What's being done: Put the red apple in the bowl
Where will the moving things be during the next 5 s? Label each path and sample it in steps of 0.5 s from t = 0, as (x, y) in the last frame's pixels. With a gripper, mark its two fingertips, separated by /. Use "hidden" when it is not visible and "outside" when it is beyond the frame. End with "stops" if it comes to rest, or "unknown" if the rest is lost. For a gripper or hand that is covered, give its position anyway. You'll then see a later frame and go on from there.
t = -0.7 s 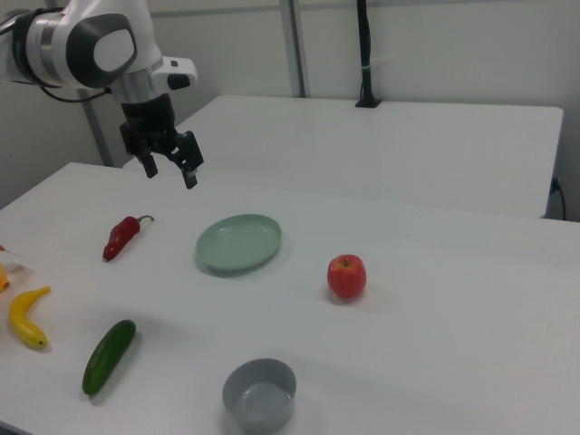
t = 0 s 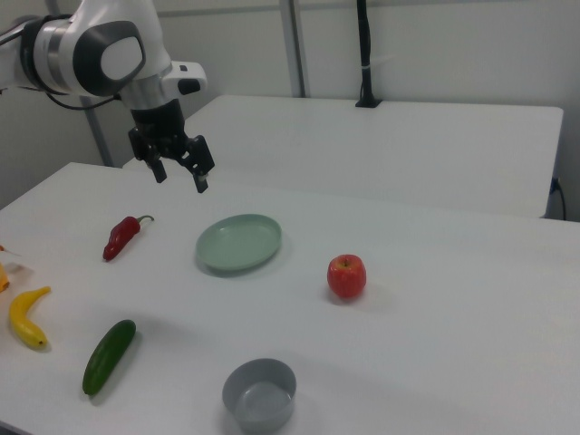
red apple: (346, 276) (346, 276) (346, 276) (346, 276) (346, 276) (348, 276) (351, 275) (335, 255) (305, 290) (275, 329) (256, 360)
robot gripper: (161, 180)/(202, 190) (216, 203)/(255, 215) (271, 225)/(309, 240) (304, 244)/(341, 260) (320, 260)/(357, 277) (329, 265)/(362, 281) (334, 266)/(364, 281) (316, 245)/(348, 262) (286, 282)/(320, 296) (255, 323)/(292, 335) (232, 335)/(272, 345)

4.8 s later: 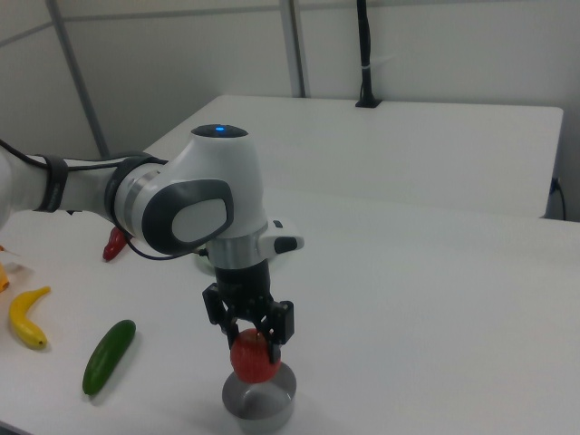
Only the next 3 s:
red apple: (255, 355) (258, 367) (261, 380) (264, 390) stops
robot gripper: (235, 351)/(274, 361) (227, 306)/(269, 317) (220, 260)/(263, 272) (210, 221)/(255, 234) (186, 211)/(228, 225) (162, 202)/(201, 215) (143, 194)/(179, 208)

